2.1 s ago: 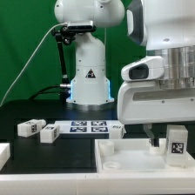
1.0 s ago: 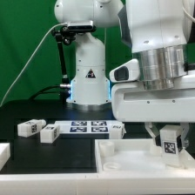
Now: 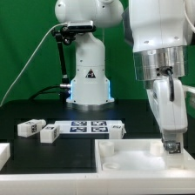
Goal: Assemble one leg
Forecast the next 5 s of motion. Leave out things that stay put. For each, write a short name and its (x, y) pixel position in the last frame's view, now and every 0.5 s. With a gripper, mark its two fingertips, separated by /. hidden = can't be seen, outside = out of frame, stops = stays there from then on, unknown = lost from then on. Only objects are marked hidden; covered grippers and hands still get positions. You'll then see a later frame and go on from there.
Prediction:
gripper: (167, 143)/(170, 148) (156, 138)/(176, 148) (154, 138)/(189, 143) (154, 141)/(193, 141) (157, 142)/(184, 141) (164, 142)/(181, 143) (166, 142)/(178, 145) (167, 141)/(174, 146) (162, 139)/(180, 147) (158, 140)/(192, 145) (156, 142)/(193, 142)

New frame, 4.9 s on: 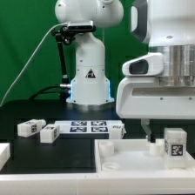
gripper: (156, 142)/(193, 143) (155, 143)/(191, 141) (165, 142)/(182, 142) (169, 142)/(184, 145) (172, 141)/(181, 146) (171, 140)/(185, 147) (163, 141)/outside (159, 144)/outside (156, 145)/(193, 144) (166, 145)/(183, 144) (166, 144)/(183, 146)

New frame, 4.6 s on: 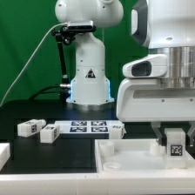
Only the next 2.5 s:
white table leg with tags: (176, 149) (175, 149) (175, 149) (176, 149) (173, 149) (171, 149)
gripper: (166, 145)/(183, 144) (167, 144)/(183, 146) (169, 143)/(178, 147) (176, 142)/(178, 147) (173, 141)/(171, 146) (173, 139)/(171, 149)

